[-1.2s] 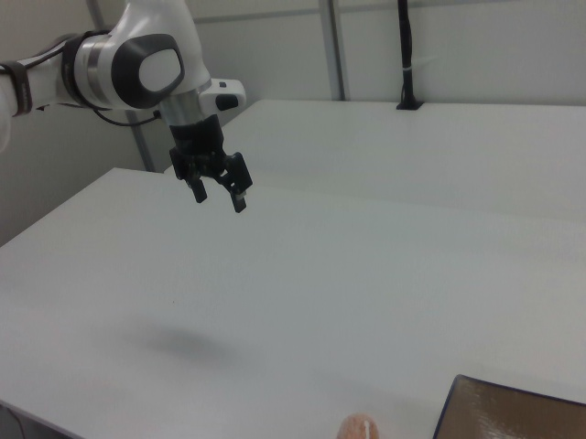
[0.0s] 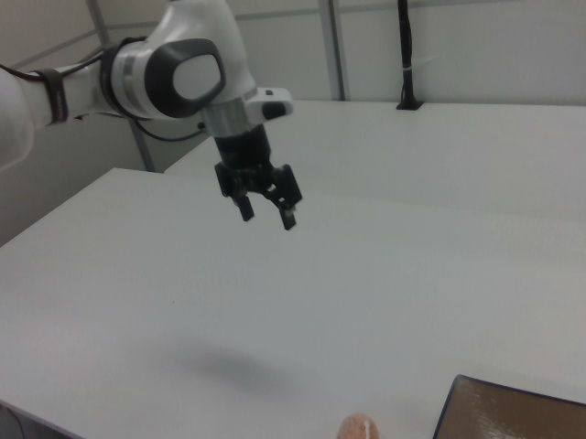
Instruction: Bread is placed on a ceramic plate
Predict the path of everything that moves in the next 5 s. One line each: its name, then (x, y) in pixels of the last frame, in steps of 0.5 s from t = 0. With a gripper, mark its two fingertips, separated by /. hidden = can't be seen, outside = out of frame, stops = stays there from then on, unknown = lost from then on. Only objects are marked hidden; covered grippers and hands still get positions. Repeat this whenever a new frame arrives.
bread roll: (358, 436) (358, 436) (358, 436) (358, 436) (358, 436) (356, 436) (350, 437) (363, 409) (410, 412) (462, 420) (489, 426)
gripper: (288, 226)/(250, 219) (347, 288)/(301, 276) (372, 330)/(324, 319) (384, 374)/(334, 363) (381, 411)/(325, 406) (378, 437)/(322, 432) outside (379, 404)/(354, 403) (425, 376)/(398, 374) (467, 415)/(430, 409) (480, 413)/(416, 403)

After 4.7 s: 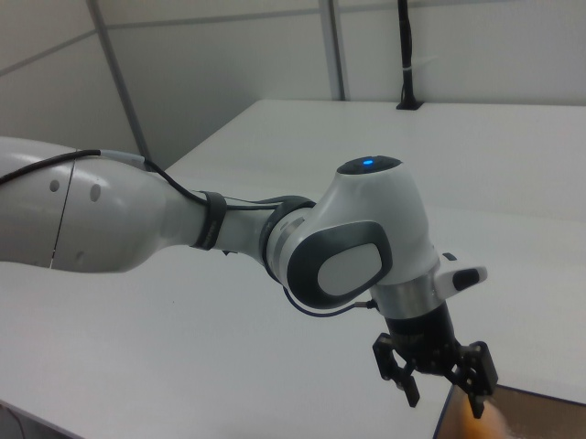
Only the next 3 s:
bread roll: (482, 423) (494, 428) (504, 432) (507, 432) stops
gripper: (477, 414)/(420, 405) (479, 412)/(416, 401) (444, 370)/(387, 349) (368, 270)/(324, 246) (295, 224)/(258, 207) (255, 191)/(218, 180) (237, 192)/(199, 183)

